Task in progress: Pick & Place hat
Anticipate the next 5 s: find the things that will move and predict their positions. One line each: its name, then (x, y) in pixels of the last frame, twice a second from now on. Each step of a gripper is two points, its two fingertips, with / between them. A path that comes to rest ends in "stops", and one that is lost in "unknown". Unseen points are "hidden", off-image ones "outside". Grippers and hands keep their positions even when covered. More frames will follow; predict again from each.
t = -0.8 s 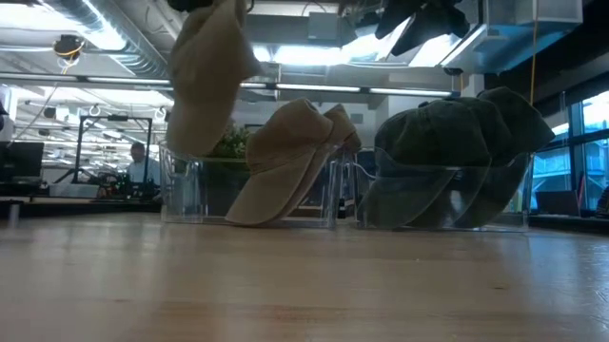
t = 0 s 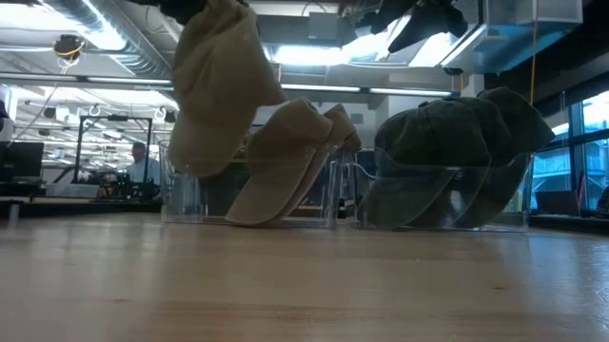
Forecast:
tan baseball cap: (221, 87) (226, 136) (231, 149) (233, 159) stops
robot's left gripper: (208, 8)/(208, 7) (226, 61)/(226, 61) (257, 83)/(256, 83) (259, 107)/(256, 107) (266, 102)/(260, 100) (233, 5)/outside outside (188, 27)/(183, 12) (172, 41)/(166, 27) (170, 67)/(165, 54) (172, 83)/(168, 73)
robot's right gripper: (373, 34)/(389, 50) (373, 35)/(389, 51) (373, 35)/(389, 51) (374, 36)/(389, 50) (376, 38)/(391, 52) (407, 40)/(416, 53) outside outside outside/(519, 20) outside/(518, 27) (536, 40)/(501, 69)

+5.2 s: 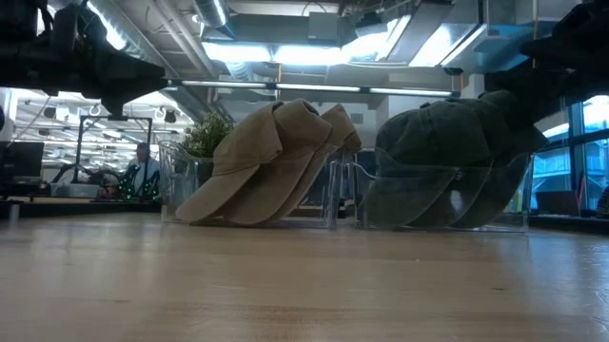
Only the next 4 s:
robot's right gripper: (516, 52)/(490, 77) (514, 71)/(488, 86) (495, 79)/(477, 93) stops

